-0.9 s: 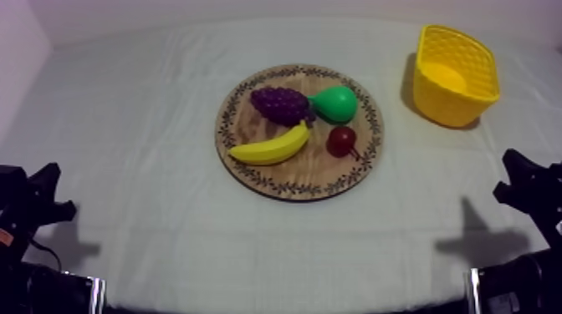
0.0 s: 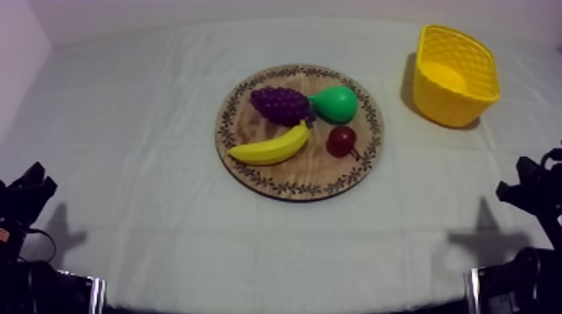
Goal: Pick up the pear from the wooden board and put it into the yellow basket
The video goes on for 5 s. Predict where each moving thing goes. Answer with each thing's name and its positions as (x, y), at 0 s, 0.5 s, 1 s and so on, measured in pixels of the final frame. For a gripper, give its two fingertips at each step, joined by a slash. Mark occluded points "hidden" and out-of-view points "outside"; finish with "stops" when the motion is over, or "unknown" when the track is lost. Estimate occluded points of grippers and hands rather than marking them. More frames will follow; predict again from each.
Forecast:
green toy pear: (335, 103) (335, 103) (335, 103) (335, 103) (335, 103) (335, 103) (335, 103) (335, 103) (336, 96) (339, 86) (341, 76)
right gripper: (521, 159)/(499, 189) (515, 155)/(498, 199) (520, 123)/(513, 179) (515, 31)/(525, 84) (434, 3)/(468, 55) (413, 57)/(437, 107) (393, 65)/(391, 105) (357, 77)/(356, 111) (349, 75)/(349, 108) (349, 68)/(347, 101) (349, 62)/(346, 93)

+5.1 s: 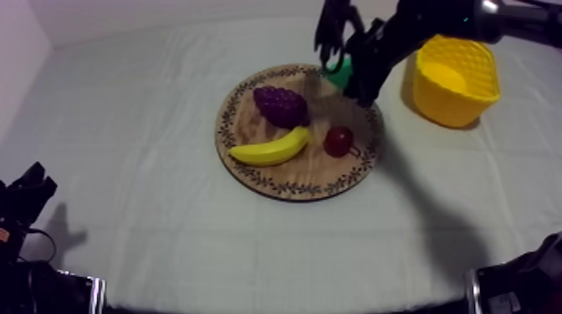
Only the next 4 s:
green toy pear: (342, 74) (442, 27) (479, 48) (454, 78) (444, 73) (447, 79) (451, 84) (454, 89) (457, 92)
right gripper: (349, 61)/(346, 92) (449, 18)/(443, 46) (484, 38)/(478, 66) (461, 65)/(457, 87) (469, 58)/(469, 77) (497, 65)/(493, 75) (500, 102)/(492, 123) (503, 139)/(491, 171) (505, 161)/(491, 199)

